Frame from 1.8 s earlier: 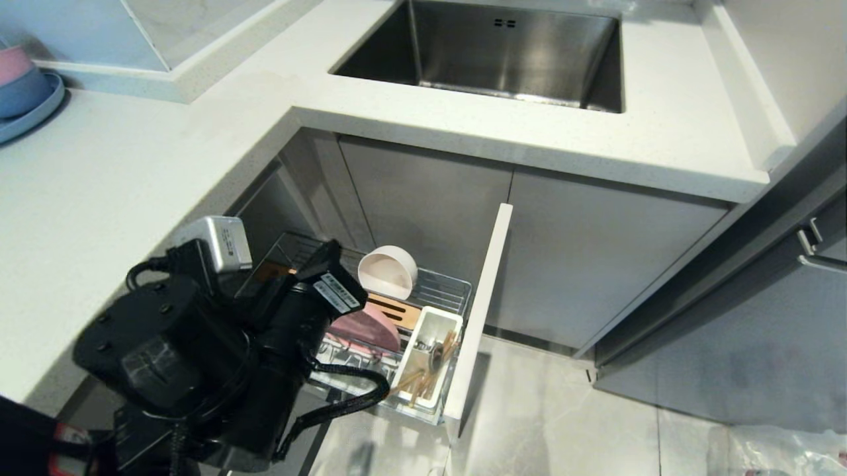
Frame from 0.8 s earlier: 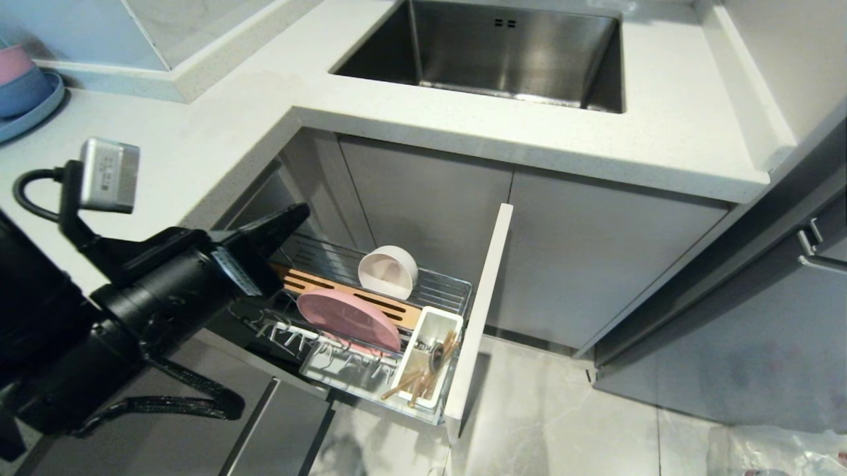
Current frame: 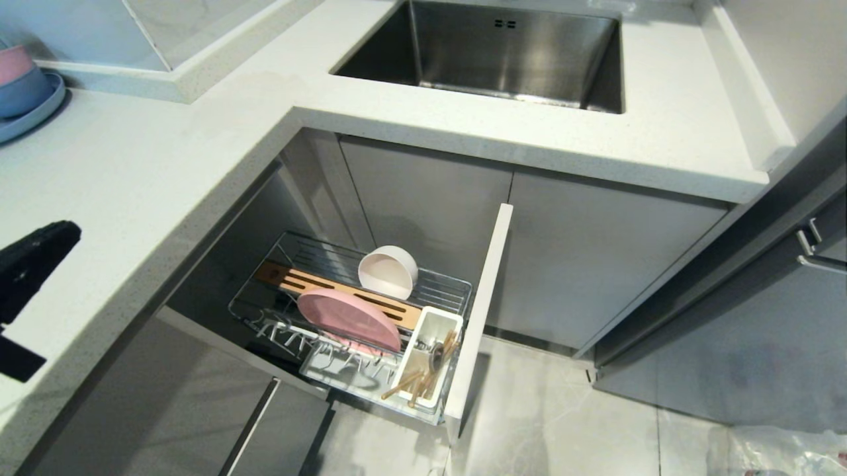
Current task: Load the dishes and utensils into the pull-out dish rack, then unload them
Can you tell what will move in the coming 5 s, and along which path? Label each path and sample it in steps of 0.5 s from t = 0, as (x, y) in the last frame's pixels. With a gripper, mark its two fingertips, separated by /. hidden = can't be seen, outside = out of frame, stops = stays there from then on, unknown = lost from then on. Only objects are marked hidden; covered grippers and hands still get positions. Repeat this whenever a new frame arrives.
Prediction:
robot's left gripper: (71, 227)/(73, 227) (30, 382)/(32, 383) outside outside outside outside outside outside outside outside outside

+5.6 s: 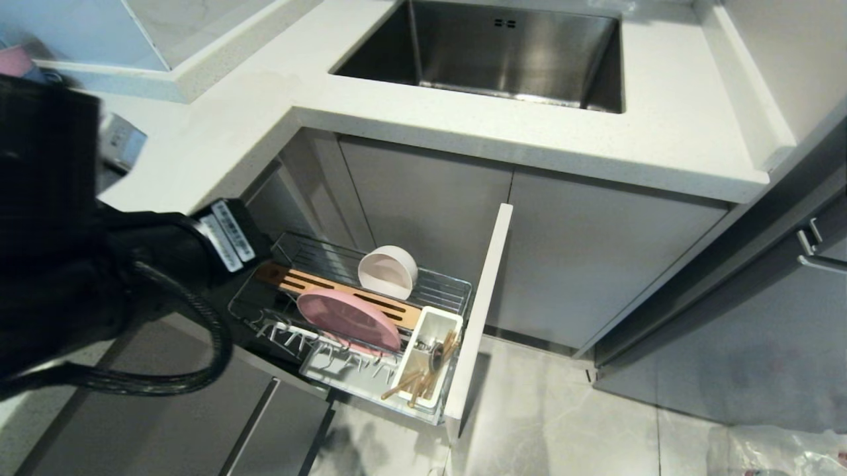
pink plate: (348, 323) (348, 323) (348, 323) (348, 323) (348, 323) (344, 321) (323, 311) (301, 302) (284, 291) (269, 271) (215, 213)
robot's left gripper: (261, 240)/(263, 239) (330, 319)/(331, 318) (332, 328)/(355, 317) (323, 325)/(373, 302) (328, 323)/(383, 298) (328, 324)/(384, 299) (347, 317)/(367, 308) (356, 314)/(360, 312) (361, 304)/(364, 302) (365, 279)/(369, 277) (325, 229)/(330, 226)

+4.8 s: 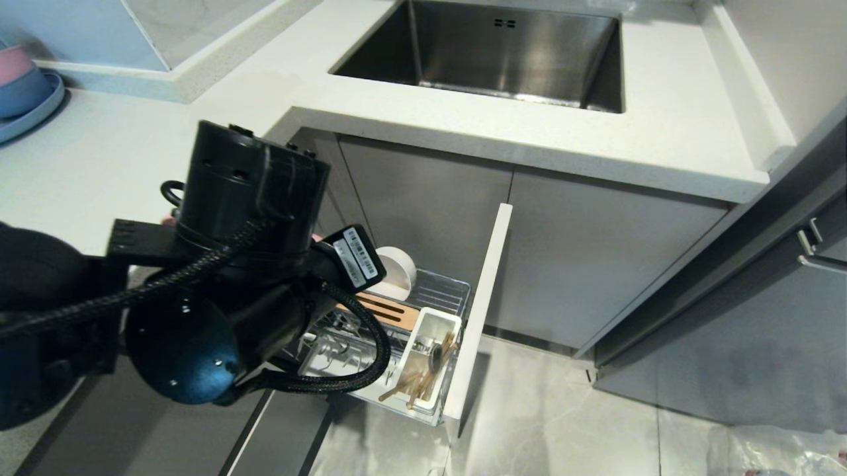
pink plate: (249, 254) (165, 151) (56, 90) hidden hidden hidden hidden (1, 266) (1, 263) (2, 258) (3, 254)
robot's left gripper: (349, 257)/(354, 255) (261, 163)/(267, 160) (75, 79)/(83, 76) outside outside outside outside outside outside outside outside

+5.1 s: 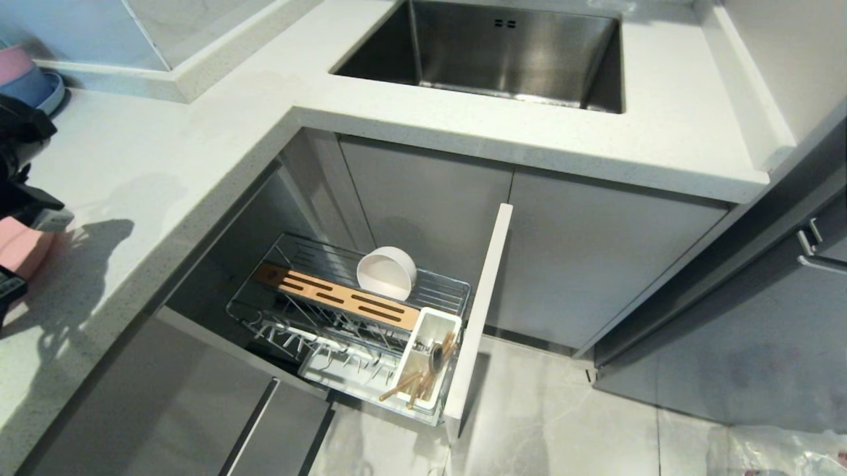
robot's left gripper: outside outside outside outside (32, 26)/(34, 24) (256, 171)/(257, 170) (339, 248)/(341, 247) (376, 262)/(377, 261) (370, 271)/(393, 258) (374, 276)/(413, 254) (374, 265)/(418, 245)

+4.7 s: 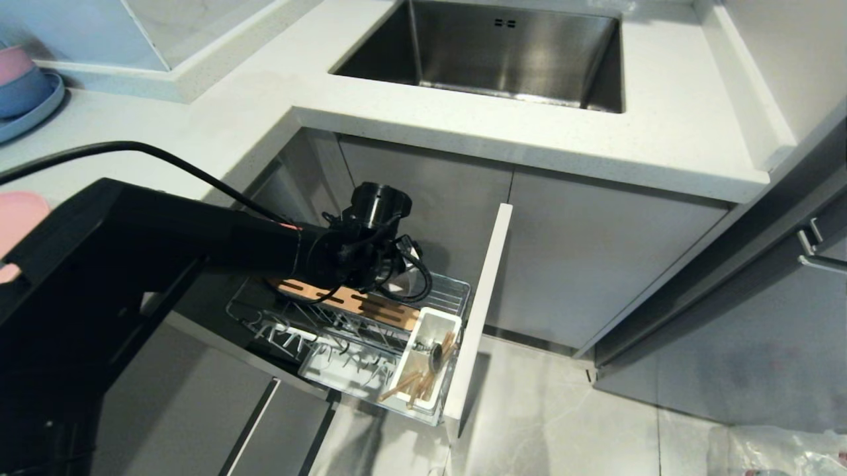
white bowl: (386, 272) (373, 268) (368, 267) (361, 261) (357, 232) (306, 148) (47, 75) hidden hidden hidden hidden
robot's left gripper: (376, 274)/(418, 253) (372, 265)/(417, 245) (385, 261)/(407, 251) (394, 250)/(395, 250) (394, 214)/(395, 214) (348, 116)/(349, 114) (73, 21)/(75, 20) outside outside outside outside

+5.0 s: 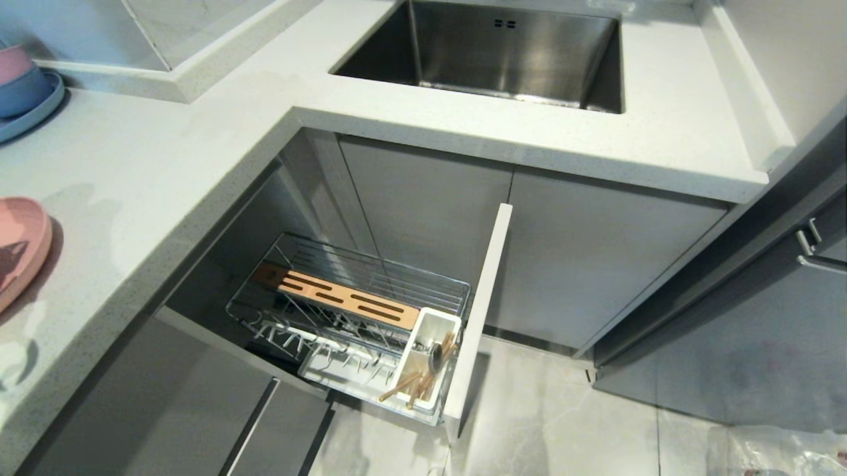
robot's left gripper: outside outside outside outside (110, 64)/(111, 62) (324, 268)/(325, 267) (366, 360)/(368, 360) (354, 388)/(394, 386) (353, 410)/(409, 406) (353, 419)/(414, 415) (356, 414)/(418, 407)

